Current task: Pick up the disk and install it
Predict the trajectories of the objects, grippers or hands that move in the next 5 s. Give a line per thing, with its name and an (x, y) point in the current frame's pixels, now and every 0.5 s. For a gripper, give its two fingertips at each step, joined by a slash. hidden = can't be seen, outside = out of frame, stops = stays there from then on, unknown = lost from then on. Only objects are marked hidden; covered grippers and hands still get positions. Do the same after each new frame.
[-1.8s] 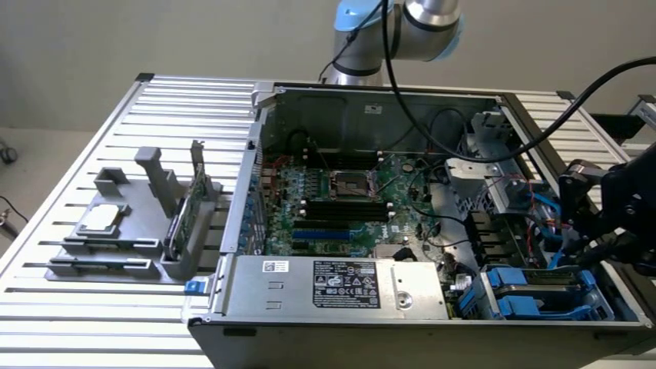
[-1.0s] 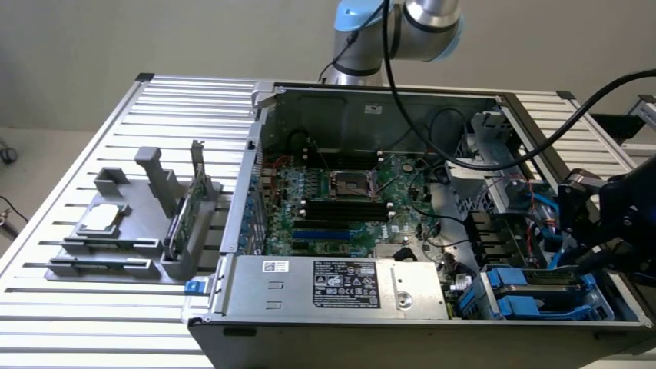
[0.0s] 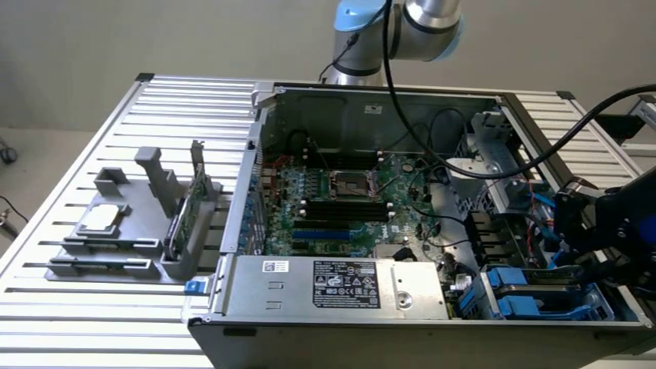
gripper: (588, 283)/(566, 265) (585, 280)/(564, 262) (584, 278)/(564, 260) (584, 276)/(564, 258) (584, 275)/(564, 257) (585, 276)/(565, 258) (587, 276)/(567, 258) (587, 275)/(568, 256) (586, 274)/(567, 256) (583, 273)/(567, 256) (578, 269)/(568, 259)

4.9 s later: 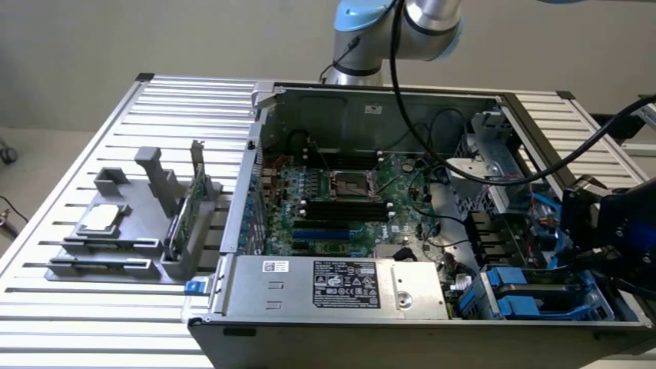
gripper: (578, 270)/(568, 258) (574, 267)/(568, 261) (576, 264)/(571, 258) (573, 262)/(568, 256) (566, 263)/(560, 257) (562, 261)/(557, 255) (561, 260)/(556, 254) (560, 261)/(555, 255) (561, 264)/(556, 257) (562, 268)/(557, 261) (562, 269)/(557, 263)

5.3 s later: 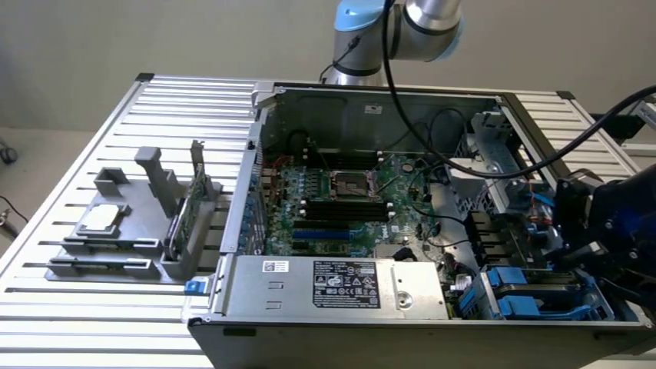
gripper: (563, 269)/(558, 263) (564, 271)/(560, 264) (566, 275)/(561, 268) (567, 279)/(563, 272) (567, 282)/(563, 275) (567, 282)/(563, 275) (567, 278)/(562, 271) stops

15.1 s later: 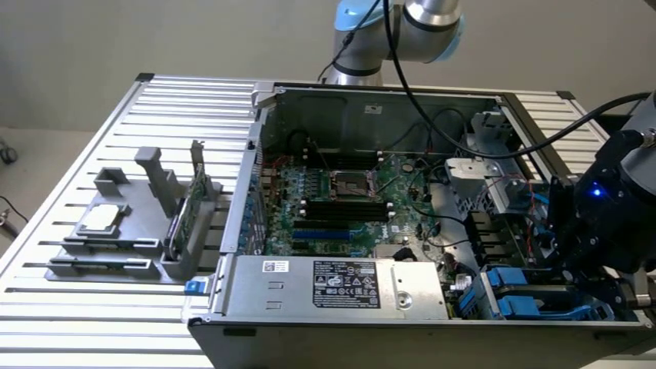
gripper: (560, 280)/(557, 273) (560, 280)/(557, 273) (560, 280)/(557, 274) (560, 281)/(557, 274) (560, 281)/(557, 274) (561, 281)/(557, 274) (562, 285)/(556, 270) (564, 284)/(557, 269) (562, 281)/(555, 267) (550, 281)/(544, 266) (537, 280)/(531, 265)

